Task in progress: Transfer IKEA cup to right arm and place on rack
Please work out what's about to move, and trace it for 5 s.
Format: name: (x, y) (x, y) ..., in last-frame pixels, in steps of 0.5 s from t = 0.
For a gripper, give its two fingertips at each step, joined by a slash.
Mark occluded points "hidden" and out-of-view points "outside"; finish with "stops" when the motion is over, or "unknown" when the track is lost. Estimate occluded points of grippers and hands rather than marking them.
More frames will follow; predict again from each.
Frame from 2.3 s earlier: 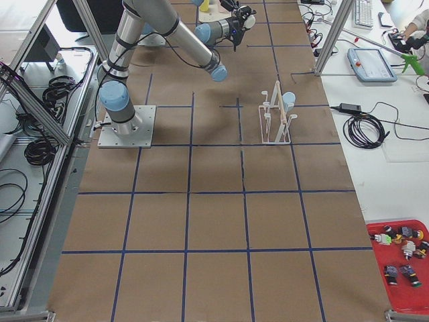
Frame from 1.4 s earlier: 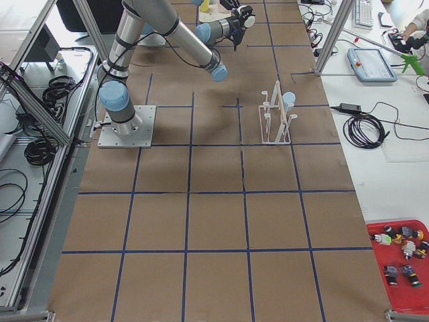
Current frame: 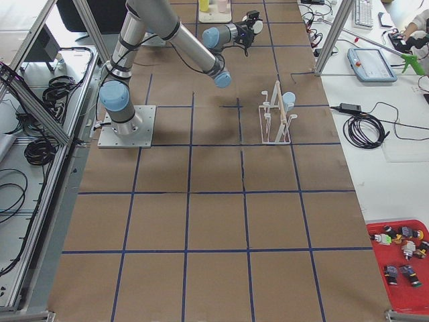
white cup: (257, 26) (266, 39) (278, 52) (292, 67) (301, 83) (305, 97) (303, 103) (299, 106) (297, 111) (294, 117) (292, 123)
robot's right gripper: (263, 20)/(261, 31) (272, 32)/(273, 44) (283, 45)/(288, 55) (300, 57)/(305, 67) (313, 80)/(319, 90) (315, 90)/(320, 100) (313, 95)/(318, 104) (308, 98)/(313, 108) (306, 101)/(311, 111) (305, 103)/(309, 112) (302, 99)/(310, 115)

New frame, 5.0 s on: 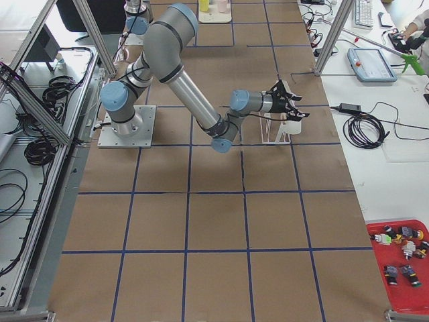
robot's right gripper: (303, 99)/(310, 114) (306, 89)/(314, 104) (300, 75)/(307, 92) (271, 69)/(275, 88) (245, 70)/(247, 88) (236, 58)/(238, 74) (228, 42)/(232, 56) (227, 45)/(228, 58) stops

